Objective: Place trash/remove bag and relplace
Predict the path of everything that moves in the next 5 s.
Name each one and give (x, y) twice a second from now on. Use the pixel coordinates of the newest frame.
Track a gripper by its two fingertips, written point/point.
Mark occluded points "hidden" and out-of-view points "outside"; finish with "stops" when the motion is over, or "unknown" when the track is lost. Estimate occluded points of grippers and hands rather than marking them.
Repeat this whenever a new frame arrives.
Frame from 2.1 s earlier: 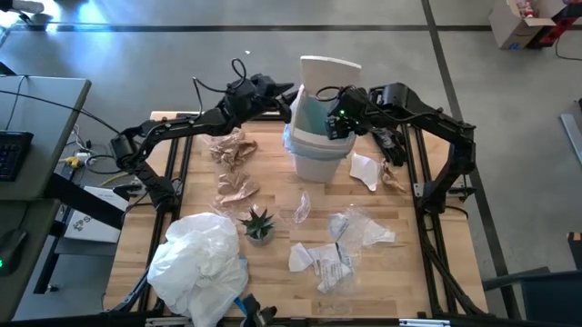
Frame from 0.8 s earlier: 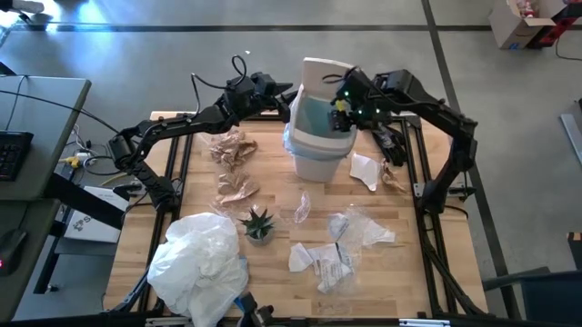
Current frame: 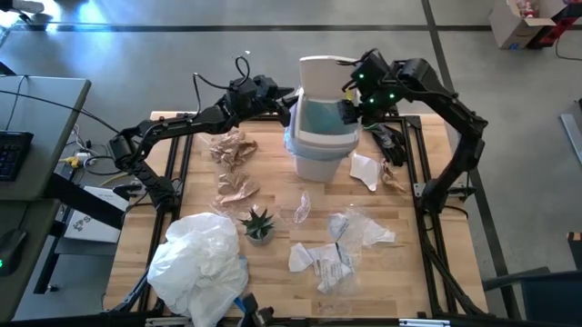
robot's left gripper: (295, 92)/(300, 98) (295, 91)/(300, 98) (288, 84)/(294, 92) (291, 99)/(296, 109) (289, 99)/(294, 109) (286, 88)/(292, 96) (285, 78)/(290, 86) (287, 84)/(292, 92) (281, 85)/(287, 94) (282, 91)/(287, 100) (284, 90)/(289, 98)
robot's right gripper: (345, 123)/(359, 123) (345, 121)/(359, 121) (344, 121)/(359, 120) (341, 123)/(356, 122) (342, 122)/(356, 121) (343, 119)/(358, 117) (344, 118)/(359, 116) (354, 110)/(369, 108) (354, 125)/(368, 122) (348, 158)/(350, 157) (332, 162)/(332, 162)

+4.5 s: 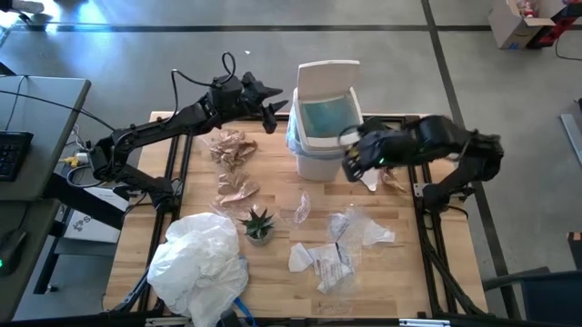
robot's left gripper: (282, 91)/(287, 100) (284, 90)/(289, 98) (286, 93)/(291, 101) (285, 95)/(290, 104) (285, 97)/(290, 106) (284, 98)/(289, 106) (287, 96)/(292, 104) (290, 103)/(294, 112) (289, 105)/(293, 113) (285, 92)/(289, 101) (279, 149)/(279, 158)
robot's right gripper: (348, 158)/(350, 157) (332, 162)/(332, 162) (305, 144)/(305, 144) (325, 149)/(325, 149) (349, 166)/(349, 166) (386, 167)/(386, 167) (375, 133)/(375, 133) (363, 128)/(363, 128) (358, 135)/(358, 135) (367, 128)/(367, 128) (370, 168)/(370, 168)

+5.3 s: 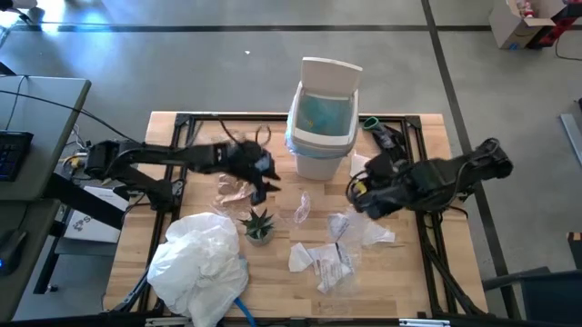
small clear plastic wrapper: (301, 208) (301, 208) (301, 208) (301, 208) hidden (291, 188) (294, 188) (293, 187) (284, 173) (292, 135) (327, 116)
robot's left gripper: (281, 182)/(281, 191) (287, 190)/(289, 199) (283, 181)/(285, 190) (266, 168)/(269, 177) (265, 167)/(268, 176) (275, 167)/(277, 178) (279, 173)/(281, 184) (278, 181)/(279, 182) (274, 167)/(274, 167) (281, 123)/(281, 123) (318, 106)/(319, 108)
robot's right gripper: (362, 182)/(362, 182) (343, 198)/(343, 198) (321, 216)/(321, 216) (308, 217)/(308, 217) (293, 192)/(293, 192) (295, 206)/(295, 206) (295, 209)/(295, 209) (296, 212)/(296, 212) (297, 219)/(297, 219) (301, 231)/(301, 231) (303, 235)/(303, 235)

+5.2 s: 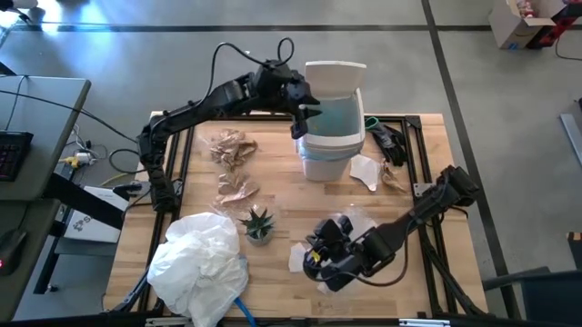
white trash bin with blue liner: (327, 138) (327, 138) (326, 136) (324, 132) (322, 129) (322, 128) (314, 137) (310, 150) (312, 161) stops
white hinged bin lid with rim: (332, 105) (332, 105) (330, 103) (327, 99) (324, 95) (326, 96) (319, 99) (315, 113) (316, 137) stops
robot's left gripper: (319, 103)/(320, 112) (296, 103)/(298, 117) (279, 123)/(281, 130) (288, 129)/(291, 134) (294, 124)/(298, 127) (294, 130)/(297, 135) (283, 139)/(287, 145) (272, 153)/(275, 160) (268, 160)/(270, 166) (263, 163)/(264, 168) (251, 168)/(251, 174)
robot's right gripper: (308, 237)/(308, 237) (336, 228)/(336, 228) (372, 194)/(372, 194) (377, 159)/(377, 159) (361, 135)/(361, 135) (345, 147)/(345, 147) (335, 158)/(335, 158) (327, 177)/(327, 177) (327, 205)/(327, 205) (331, 219)/(331, 219) (332, 208)/(332, 208)

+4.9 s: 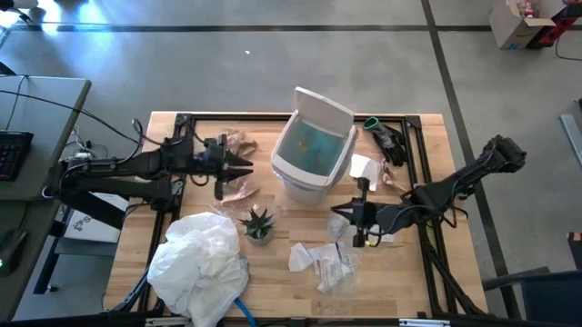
robot's left gripper: (253, 166)/(253, 171) (248, 178)/(247, 184) (247, 188)/(245, 194) (247, 184)/(246, 193) (249, 185)/(247, 194) (250, 186)/(248, 195) (250, 188)/(248, 196) (249, 193)/(247, 201) stops
robot's right gripper: (331, 209)/(331, 209) (350, 215)/(350, 215) (346, 221)/(346, 217) (349, 237)/(353, 227) (349, 231)/(354, 225) (349, 229)/(349, 228) (342, 223)/(342, 223) (334, 217)/(334, 217) (337, 228)/(339, 225) (334, 246)/(339, 237) (336, 242)/(339, 237)

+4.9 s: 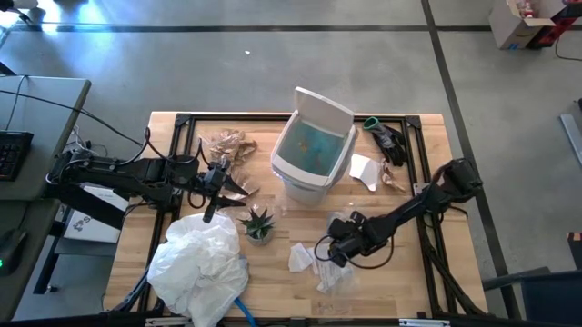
clear plastic bag: (345, 233) (342, 233) (334, 230) (331, 217) (321, 165) (316, 154) (314, 156) stops
robot's left gripper: (248, 196)/(246, 204) (248, 196)/(246, 204) (249, 196)/(246, 204) (249, 194)/(247, 203) (249, 193)/(247, 202) (249, 195)/(247, 203) (249, 197)/(246, 205) (248, 199)/(246, 208) (252, 201)/(250, 210) (258, 206)/(255, 214) (256, 209)/(254, 217)
robot's right gripper: (336, 243)/(340, 235) (337, 239)/(338, 239) (331, 234)/(331, 234) (324, 226)/(324, 226) (312, 159)/(312, 159) (311, 149)/(311, 149) (314, 155)/(321, 146) (324, 205)/(328, 195) (315, 250)/(318, 240) (293, 281)/(294, 271) (289, 275)/(290, 266)

